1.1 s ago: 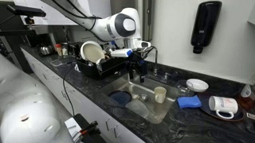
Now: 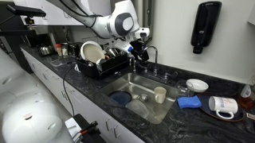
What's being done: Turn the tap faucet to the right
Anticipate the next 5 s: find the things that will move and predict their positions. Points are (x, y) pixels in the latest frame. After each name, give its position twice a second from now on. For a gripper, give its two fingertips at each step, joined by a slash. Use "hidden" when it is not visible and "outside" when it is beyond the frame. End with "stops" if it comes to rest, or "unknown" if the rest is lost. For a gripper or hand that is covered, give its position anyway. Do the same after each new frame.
gripper: (146, 64)/(138, 60) (148, 58)/(140, 55) (147, 52)/(139, 51) (153, 55)/(145, 54) (151, 59)/(146, 57) (155, 63)/(152, 59) (158, 66)/(155, 60) (159, 67)/(154, 61) (168, 76)/(160, 71) (179, 96)/(167, 88) (163, 92)/(149, 86)

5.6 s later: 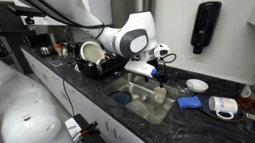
gripper: (162, 86)/(148, 81) (172, 63)/(158, 66) (172, 48)/(159, 52) (165, 40)/(152, 42) (170, 49)/(157, 50) (169, 50)/(157, 50) (171, 50)/(158, 49) (167, 52)/(154, 51) (173, 56)/(160, 57) (174, 57)/(162, 58) (166, 57)/(154, 56)

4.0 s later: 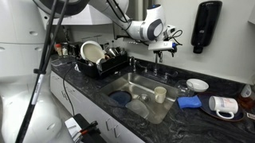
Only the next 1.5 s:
gripper: (173, 56)/(160, 57) (174, 57)/(162, 58) (166, 57)/(154, 56) (160, 55)/(148, 53)

